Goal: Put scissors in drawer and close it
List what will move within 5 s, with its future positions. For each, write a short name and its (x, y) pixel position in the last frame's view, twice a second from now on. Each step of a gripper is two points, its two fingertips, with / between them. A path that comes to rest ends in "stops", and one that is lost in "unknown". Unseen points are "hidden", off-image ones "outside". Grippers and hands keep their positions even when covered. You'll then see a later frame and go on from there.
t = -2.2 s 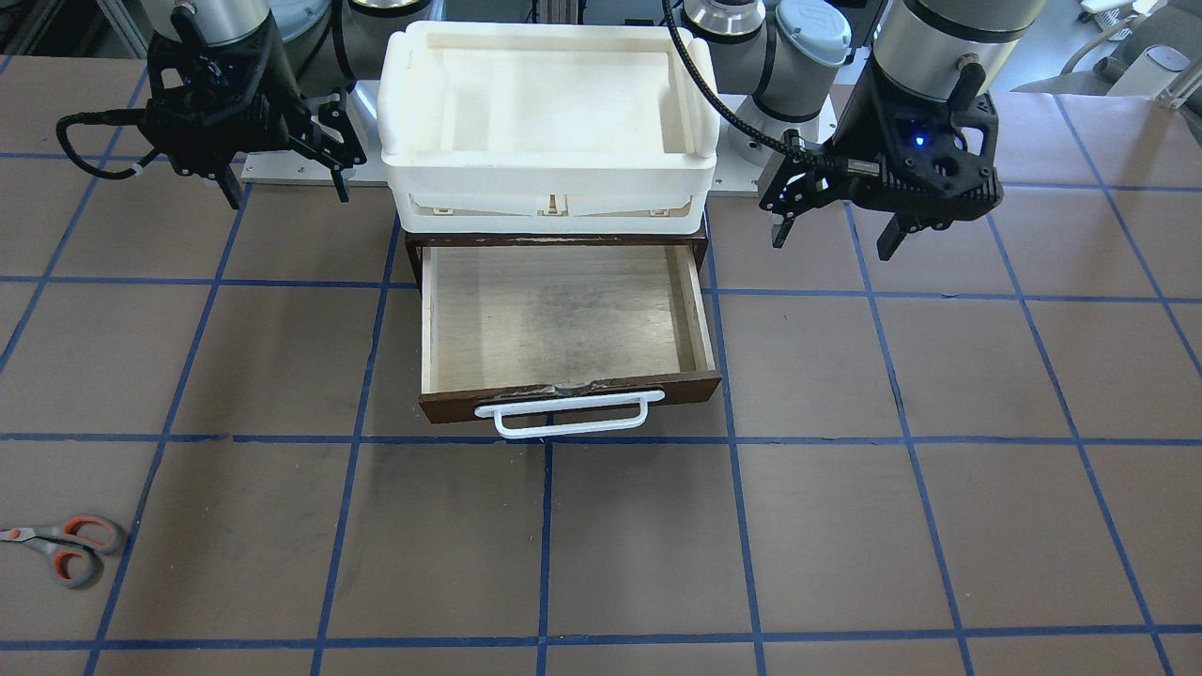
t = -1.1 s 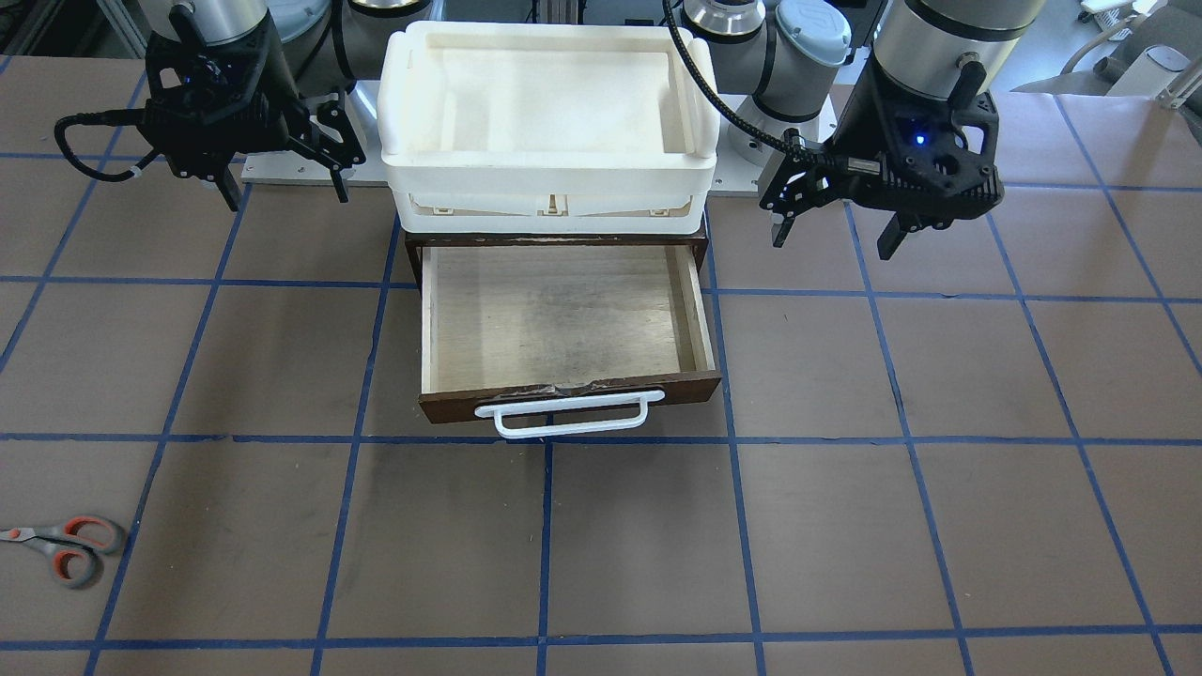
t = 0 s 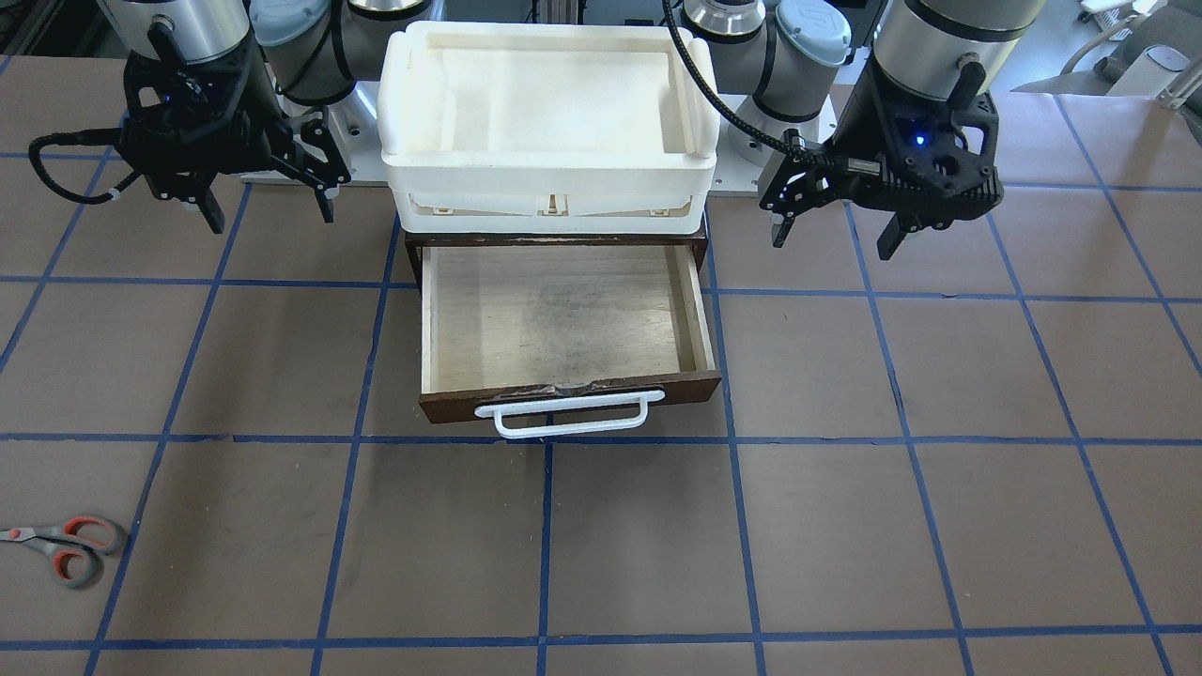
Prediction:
left gripper: (218, 231)/(331, 222) (140, 276)/(253, 250) (63, 320)/(176, 278) (12, 372)/(103, 334) (0, 409)/(69, 374) (0, 444)/(56, 405) (2, 488)/(56, 434) (3, 533)/(55, 464) (6, 561)/(52, 488) (11, 561)/(46, 504) (17, 560)/(40, 520)

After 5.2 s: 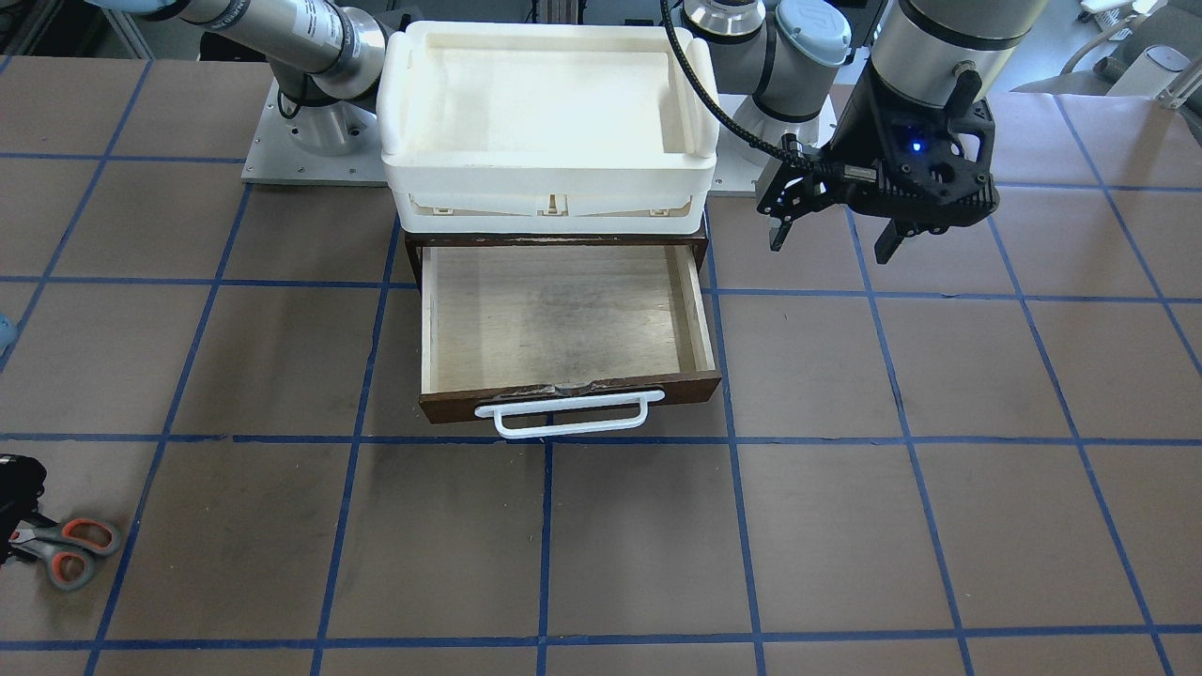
orange and grey scissors: (39, 546) (41, 534) (42, 522) (85, 496) (242, 433) (367, 383) (434, 358) (500, 332) (547, 317) (556, 322) (557, 327)
left gripper: (19, 560)/(38, 526) (18, 547)/(35, 515) (17, 533)/(33, 504) (57, 507)/(72, 480) (206, 445)/(222, 421) (331, 397)/(347, 375) (413, 373)/(424, 352) (494, 350)/(502, 329) (551, 337)/(557, 316) (552, 344)/(564, 319) (516, 354)/(549, 312)

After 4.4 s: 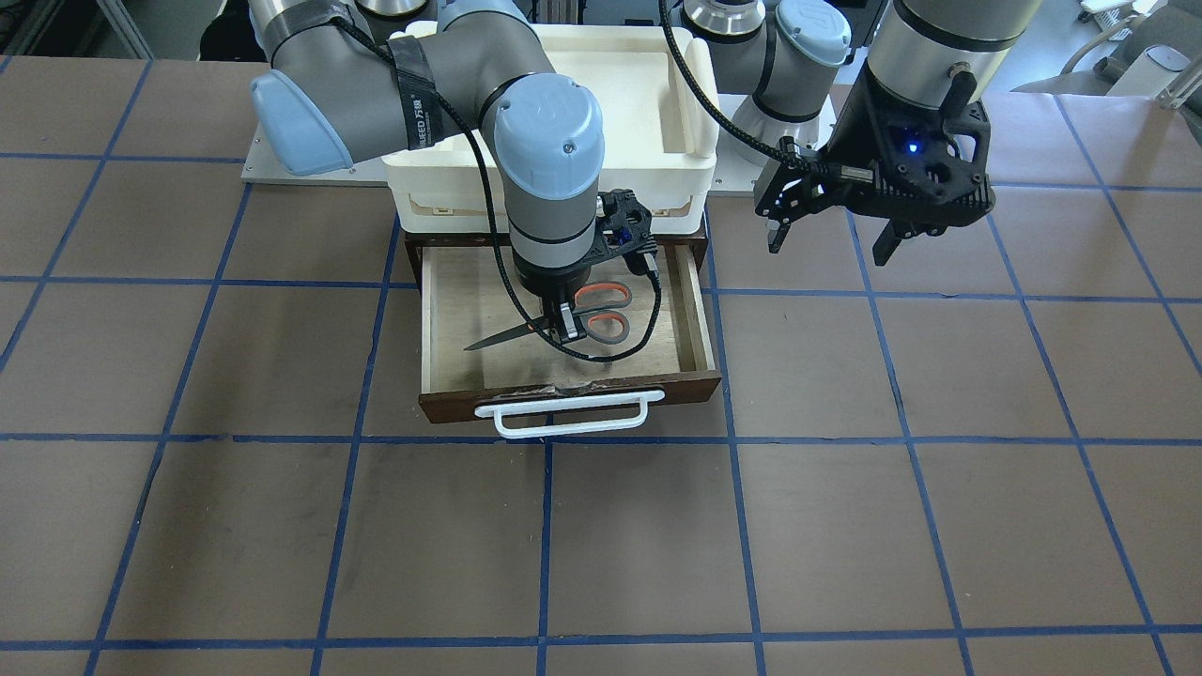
left gripper: (562, 342)/(567, 321) (525, 352)/(553, 314) (489, 362)/(538, 307) (453, 372)/(524, 300) (353, 368)/(446, 324) (252, 365)/(368, 347) (233, 342)/(351, 331) (234, 315)/(349, 307) (235, 287)/(346, 283) (235, 278)/(346, 275) (236, 273)/(346, 270)
right gripper: (772, 252)/(879, 265) (771, 253)/(878, 265) (771, 254)/(878, 266) (770, 255)/(877, 267) (748, 315)/(859, 327) (725, 375)/(841, 387) (670, 419)/(788, 429) (607, 458)/(727, 468) (544, 497)/(666, 507) (528, 492)/(651, 501) (524, 475)/(647, 485)

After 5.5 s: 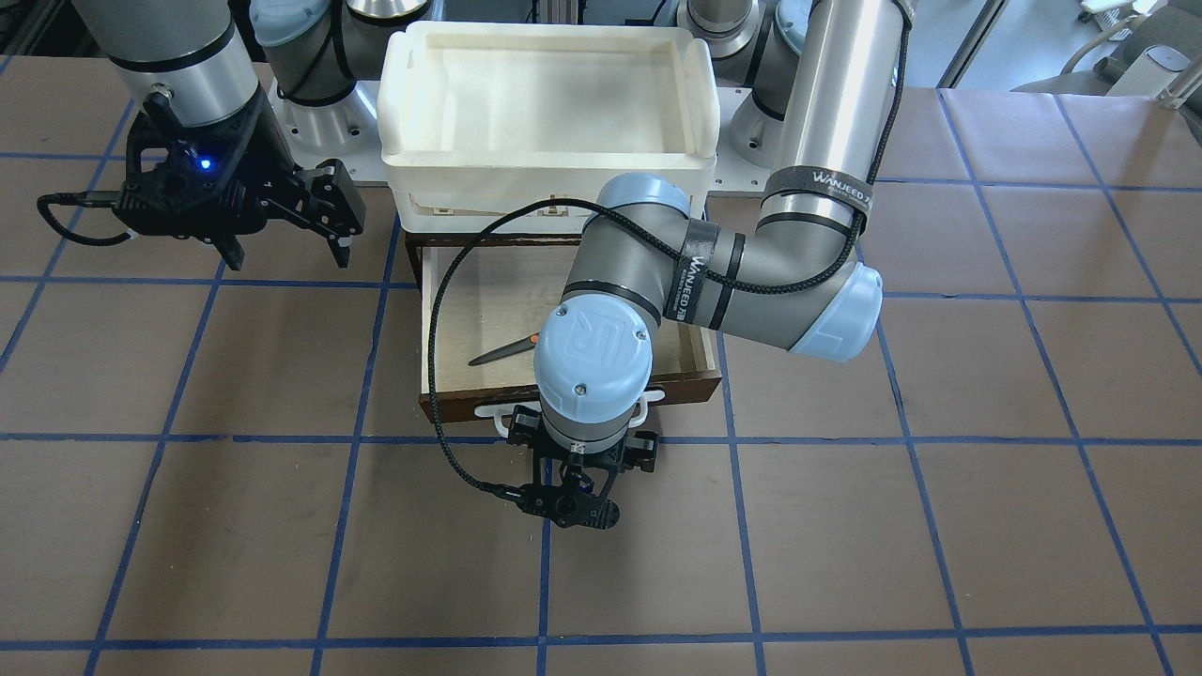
orange and grey scissors: (558, 334) (556, 320) (554, 307) (554, 298) (554, 289) (554, 279) (554, 270) (554, 270) (554, 267) stops
wooden drawer with white handle: (567, 334) (564, 322) (562, 311) (562, 302) (562, 293) (561, 283) (560, 274) (560, 274) (560, 271) stops
left gripper: (237, 269)/(346, 267) (238, 269)/(346, 268) (238, 271)/(345, 269) (234, 276)/(343, 274) (230, 280)/(340, 279) (227, 284)/(338, 282) (225, 285)/(335, 284) (215, 282)/(326, 284) stops
right gripper: (520, 460)/(644, 469) (523, 441)/(647, 453) (526, 423)/(650, 436) (533, 409)/(655, 421) (540, 394)/(660, 406) (547, 379)/(666, 391) (555, 369)/(676, 383) (568, 382)/(688, 395) (566, 375)/(685, 388) (563, 366)/(680, 379) (560, 355)/(677, 368)

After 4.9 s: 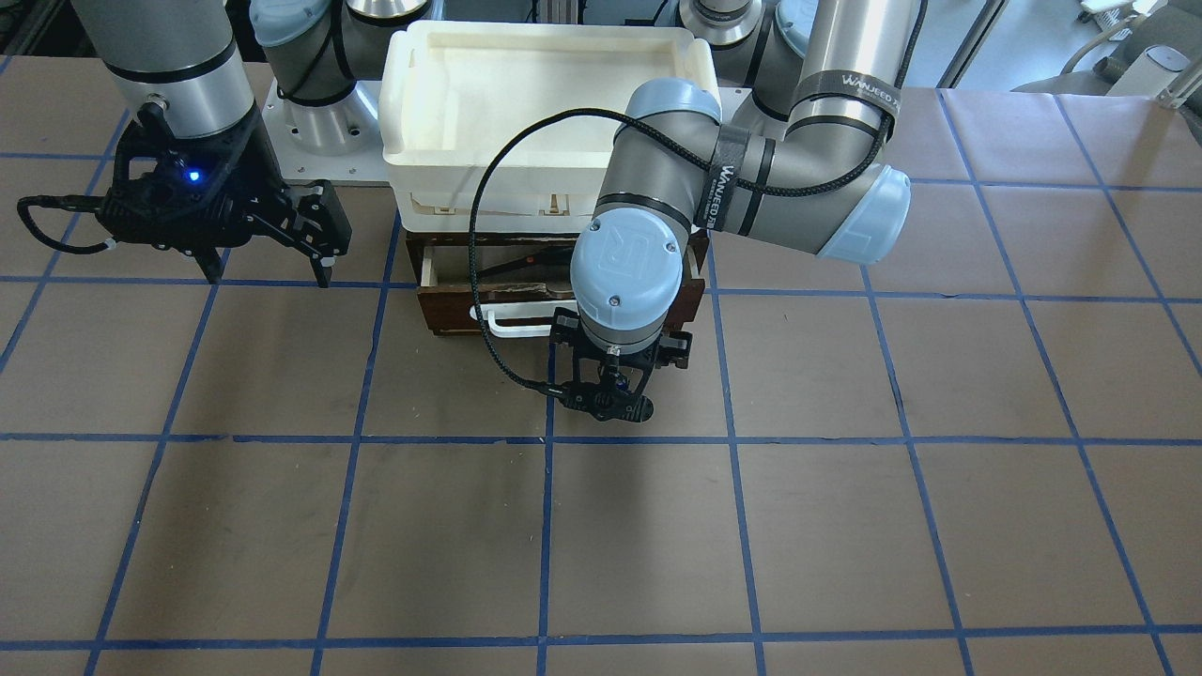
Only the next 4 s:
wooden drawer with white handle: (560, 265) (558, 251) (557, 246) stops
right gripper: (560, 359)/(676, 372) (565, 335)/(680, 348) (567, 326)/(682, 339) (569, 319)/(683, 332) (571, 312)/(685, 326) (638, 286)/(749, 298) (700, 259)/(807, 267) (752, 233)/(855, 235) (803, 208)/(903, 203)

